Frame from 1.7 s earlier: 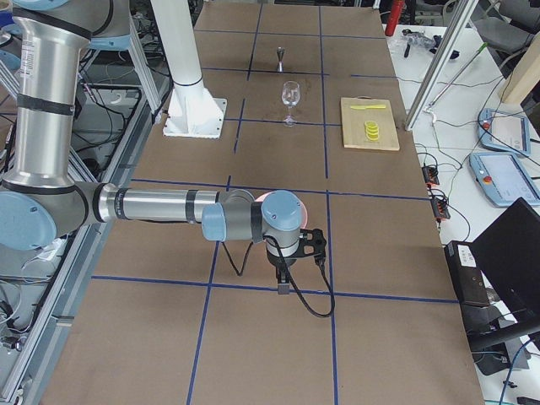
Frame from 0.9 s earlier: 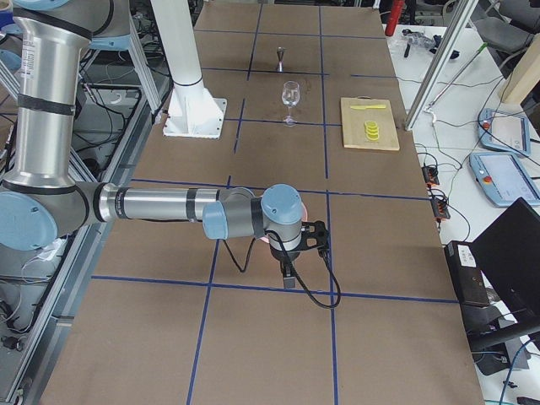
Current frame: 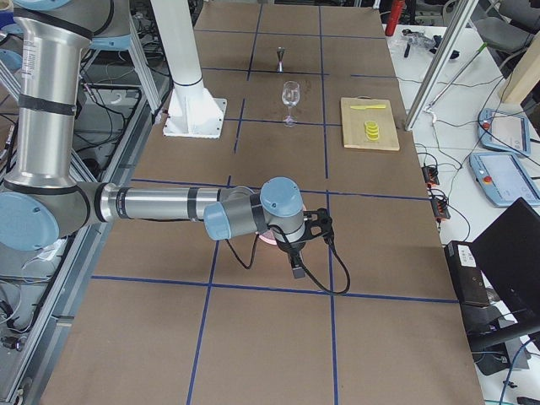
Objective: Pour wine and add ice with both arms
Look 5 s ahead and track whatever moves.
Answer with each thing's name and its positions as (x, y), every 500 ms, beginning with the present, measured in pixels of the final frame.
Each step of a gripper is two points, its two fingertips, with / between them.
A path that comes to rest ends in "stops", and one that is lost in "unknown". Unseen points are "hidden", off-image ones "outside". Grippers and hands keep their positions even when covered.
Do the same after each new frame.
robot's left gripper: outside outside outside outside/(306, 5) (309, 15)/(301, 20) (301, 29)/(295, 36) (291, 36)/(286, 44) (284, 42)/(278, 51) (282, 53)/(277, 61) (281, 57)/(276, 64) (281, 59)/(278, 65)

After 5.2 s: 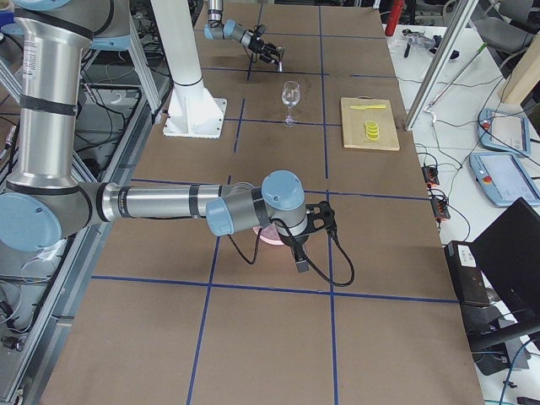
steel jigger: (280, 59) (280, 59) (280, 59) (280, 59) (281, 59) (281, 59) (281, 57) (284, 56) (293, 58) (302, 60) (307, 66)
robot's left gripper: (281, 59)/(278, 65) (281, 60)/(277, 66) (281, 60)/(278, 65) (283, 59)/(279, 65) (283, 60)/(280, 65) (283, 62)/(281, 64) (283, 61)/(282, 63) (285, 59)/(284, 61) (297, 59)/(295, 61) (305, 63)/(303, 65) (310, 70)/(308, 73)

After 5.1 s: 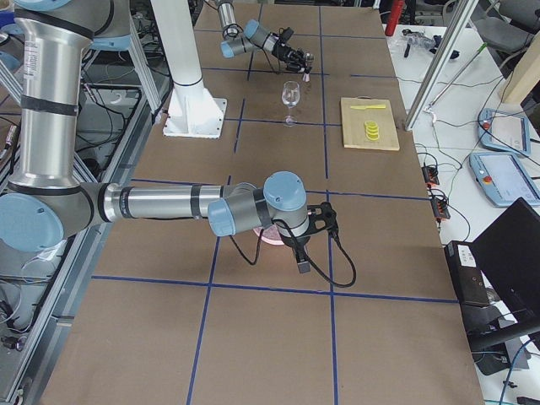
steel jigger: (308, 68) (305, 67) (301, 67) (299, 66) (298, 66) (298, 65) (299, 64) (299, 62) (299, 61) (298, 57) (296, 50)
robot's left gripper: (310, 71)/(308, 74) (311, 69)/(309, 73) (304, 70)/(302, 74) (303, 69)/(301, 73) (303, 68)/(301, 72) (303, 66)/(301, 70) (304, 64)/(302, 68) (304, 62)/(303, 66) (304, 62)/(303, 65) (305, 56)/(304, 60) (305, 48)/(304, 53)

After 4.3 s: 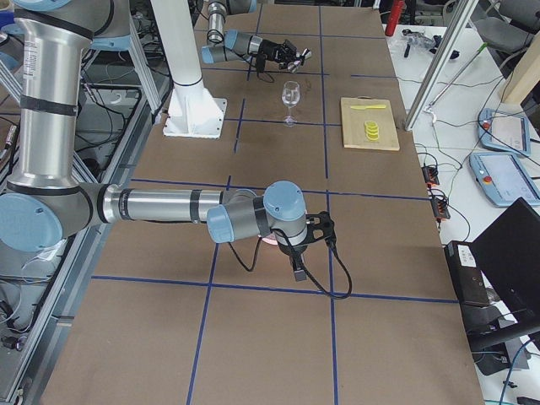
steel jigger: (300, 61) (297, 53) (295, 46) (292, 39) (289, 41) (285, 45) (281, 48) (288, 47) (289, 50) (290, 53) (289, 55)
robot's left gripper: (304, 60)/(303, 64) (305, 51)/(304, 56) (303, 45)/(302, 50) (296, 39)/(295, 43) (286, 35)/(284, 38) (282, 42)/(280, 44) (283, 53)/(281, 54) (290, 52)/(288, 53) (293, 52)/(292, 54) (292, 56)/(291, 58) (291, 58)/(290, 60)

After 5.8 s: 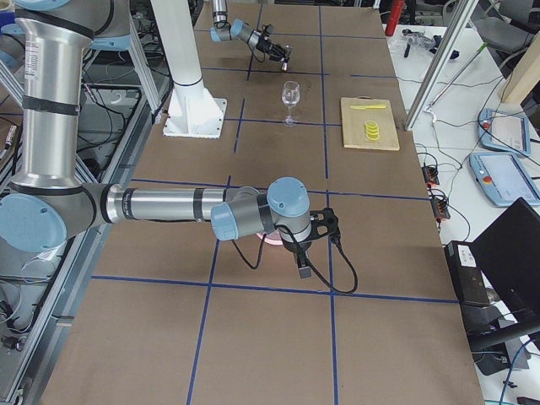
robot's left gripper: (288, 61)/(287, 63) (287, 62)/(286, 64) (286, 63)/(285, 65) (286, 63)/(285, 66) (286, 60)/(283, 67) (288, 53)/(284, 61) (290, 47)/(286, 54) (300, 40)/(295, 48) (317, 30)/(310, 39) (330, 6)/(323, 17) outside

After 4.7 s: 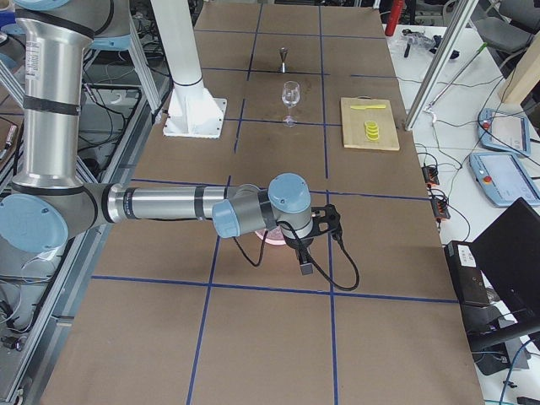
clear ice cube: hidden hidden hidden hidden hidden (278, 223) (278, 223) (278, 223) (278, 222) (281, 204) (283, 192)
robot's left gripper: outside/(326, 7) outside outside outside stops
robot's right gripper: (300, 240)/(307, 269) (300, 241)/(306, 270) (300, 241)/(306, 269) (301, 230)/(307, 258) (297, 206)/(303, 232) (289, 197)/(292, 220) (281, 201)/(284, 220) (278, 207)/(280, 221) (278, 212)/(280, 223) (281, 206)/(282, 212) (288, 169)/(289, 176)

